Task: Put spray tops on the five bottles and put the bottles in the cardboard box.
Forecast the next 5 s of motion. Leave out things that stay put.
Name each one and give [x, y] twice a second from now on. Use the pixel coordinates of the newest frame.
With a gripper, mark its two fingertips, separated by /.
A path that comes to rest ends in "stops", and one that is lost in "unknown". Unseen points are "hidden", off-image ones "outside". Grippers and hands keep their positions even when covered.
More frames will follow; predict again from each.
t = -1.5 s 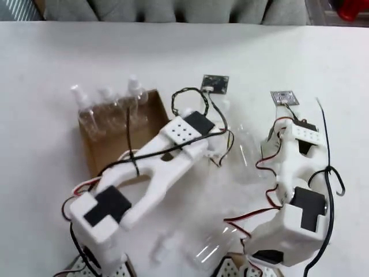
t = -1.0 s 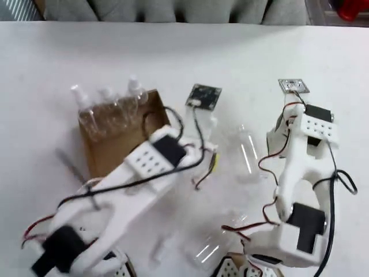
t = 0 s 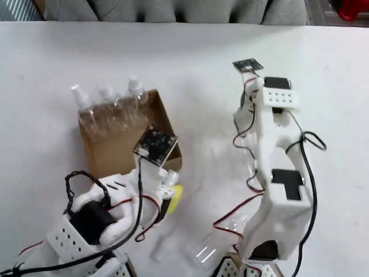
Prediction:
clear plastic bottle: [247, 155] hidden hidden hidden hidden hidden hidden hidden [184, 136] [166, 145] [158, 151]
white spray top with tube: [167, 186] [164, 184] [160, 181] [157, 180] [157, 181] [144, 171] [106, 161] [56, 156] [7, 151] [16, 112] [57, 66]
clear plastic bottle: [217, 242] [217, 242] [217, 242] [217, 242] [217, 242] [217, 242] [215, 245] [211, 248] [208, 252] stops
left gripper: [170, 180]/[182, 186] [166, 178]/[177, 184] [161, 176]/[173, 181] [158, 175]/[169, 180] [157, 177]/[168, 182] [143, 167]/[155, 171] [103, 154]/[115, 154] [51, 144]/[62, 140] [0, 134]/[10, 126] [0, 90]/[3, 82] [28, 36]/[37, 26]
right gripper: [236, 132]/[259, 127] [241, 134]/[263, 136] [245, 137]/[267, 144] [248, 139]/[269, 151] [250, 139]/[271, 151] [255, 133]/[278, 142] [235, 130]/[261, 131] [199, 133]/[228, 124] [163, 136]/[194, 117] [148, 147]/[178, 129] [142, 153]/[170, 136]

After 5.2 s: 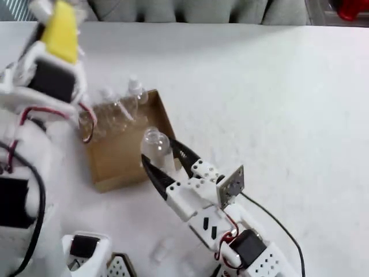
clear plastic bottle: [158, 152] [158, 152] [158, 152] [158, 152] [158, 152] [157, 152] [157, 153] [157, 153] [158, 153] [164, 149] [179, 140]
white spray top with tube: [81, 46] [91, 52] [101, 57] [111, 62] [111, 62] [120, 65] [133, 78] [140, 96] [147, 115] [158, 121] [175, 110]
left gripper: [46, 13]/[61, 0] [60, 21]/[76, 8] [74, 30]/[91, 17] [88, 38]/[105, 25] [88, 37]/[106, 24] [100, 40]/[118, 29] [118, 54]/[138, 47] [127, 77]/[150, 75] [135, 100]/[161, 102] [133, 120]/[162, 124] [114, 135]/[145, 138]
right gripper: [141, 154]/[170, 138] [141, 154]/[170, 138] [141, 154]/[170, 138] [141, 154]/[170, 138] [141, 154]/[170, 138] [141, 155]/[169, 138] [140, 156]/[168, 139] [141, 156]/[169, 139] [141, 156]/[169, 140] [147, 150]/[176, 134] [162, 135]/[191, 119]

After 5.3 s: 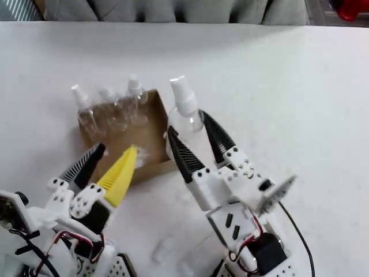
clear plastic bottle: [188, 134] [170, 107] [152, 112] [149, 116] [152, 121] [156, 127] [161, 133] [161, 141] [161, 143] stops
white spray top with tube: [185, 103] [175, 68] [159, 68] [168, 90] [171, 102] [166, 107] [161, 112] [157, 121] [156, 123] stops
left gripper: [103, 144]/[134, 147] [121, 155]/[130, 157] [149, 150]/[156, 160] [152, 146]/[160, 154] [128, 149]/[136, 153] [90, 158]/[98, 158] [53, 167]/[60, 163] [45, 168]/[52, 164] stops
right gripper: [170, 126]/[200, 110] [158, 95]/[189, 81] [142, 96]/[172, 89] [143, 107]/[176, 101] [145, 115]/[179, 109] [146, 122]/[177, 115] [147, 129]/[175, 122] [146, 139]/[173, 130] [146, 141]/[173, 132] [144, 144]/[171, 134] [146, 144]/[177, 133]

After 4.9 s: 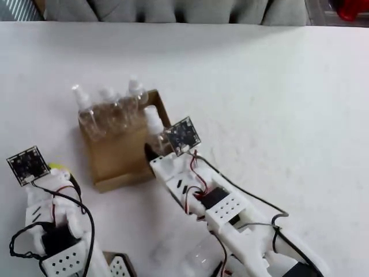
clear plastic bottle: [159, 144] [165, 148] stops
white spray top with tube: [155, 125] [163, 130] stops
clear plastic bottle: [212, 248] [212, 248] [214, 245] [211, 249] [208, 252] [209, 251] [214, 245] [217, 242] stops
left gripper: [45, 168]/[52, 164] [45, 168]/[52, 164] [45, 168]/[52, 164] [45, 168]/[52, 164] [45, 168]/[52, 164] [47, 168]/[54, 163] [55, 165]/[63, 161] [84, 166]/[92, 165] [162, 191]/[169, 198] [213, 217]/[223, 232] [217, 223]/[234, 251]
right gripper: [145, 144]/[175, 134] [149, 145]/[186, 130] [146, 148]/[186, 129] [145, 142]/[187, 122] [150, 138]/[190, 120] [187, 145]/[205, 135] [233, 144]/[248, 141] [283, 147]/[295, 149] [321, 154]/[331, 159] [325, 158]/[335, 163] [323, 158]/[334, 164]

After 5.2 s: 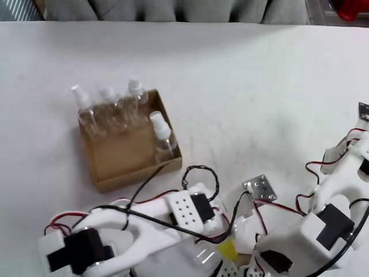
clear plastic bottle: [217, 242] [210, 227] [212, 225] [189, 208] [135, 200] [63, 192] [26, 186] [10, 181] [9, 178] [9, 178] [15, 167]
white spray top with tube: [169, 235] [164, 234] [150, 229] [150, 229] [150, 229] [150, 229] [150, 229] [150, 229] [150, 229] [150, 229] hidden
left gripper: [214, 224]/[235, 258] [221, 214]/[234, 237] [226, 211]/[238, 233] [206, 192]/[221, 215] [137, 170]/[164, 184] [50, 163]/[77, 156] [14, 168]/[27, 152] [0, 168]/[4, 149] [0, 165]/[1, 145] [0, 165]/[1, 145] [0, 152]/[8, 134]
right gripper: [323, 158]/[334, 164] [323, 158]/[334, 164] [323, 158]/[334, 164] [324, 153]/[334, 158] [294, 149]/[306, 150] [241, 156]/[253, 144] [198, 199]/[199, 178] [168, 233]/[165, 208] [144, 260]/[144, 234] [144, 251]/[151, 238] [157, 239]/[164, 230]

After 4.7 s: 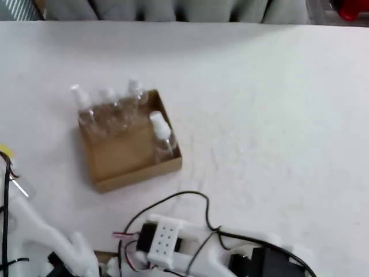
clear plastic bottle: [9, 178] [23, 160] [46, 144] [50, 143] [68, 148] [91, 113] [114, 125] [138, 137] stops
white spray top with tube: [150, 229] hidden hidden hidden [270, 93] [246, 58] [188, 59] [130, 61] [132, 65] [130, 68] [127, 71]
left gripper: [0, 165]/[1, 145] [4, 142]/[18, 126] [20, 122]/[50, 108] [20, 118]/[57, 104] [37, 121]/[81, 113] [60, 88]/[103, 82] [92, 100]/[130, 103] [124, 111]/[157, 125] stops
right gripper: [144, 248]/[153, 239] [172, 225]/[178, 215] [218, 172]/[228, 164] [243, 134]/[258, 129] [259, 81]/[281, 80] [240, 42]/[261, 35] [174, 44]/[197, 33] [108, 46]/[132, 32] [111, 50]/[133, 36] [108, 53]/[129, 39] [104, 56]/[124, 41]

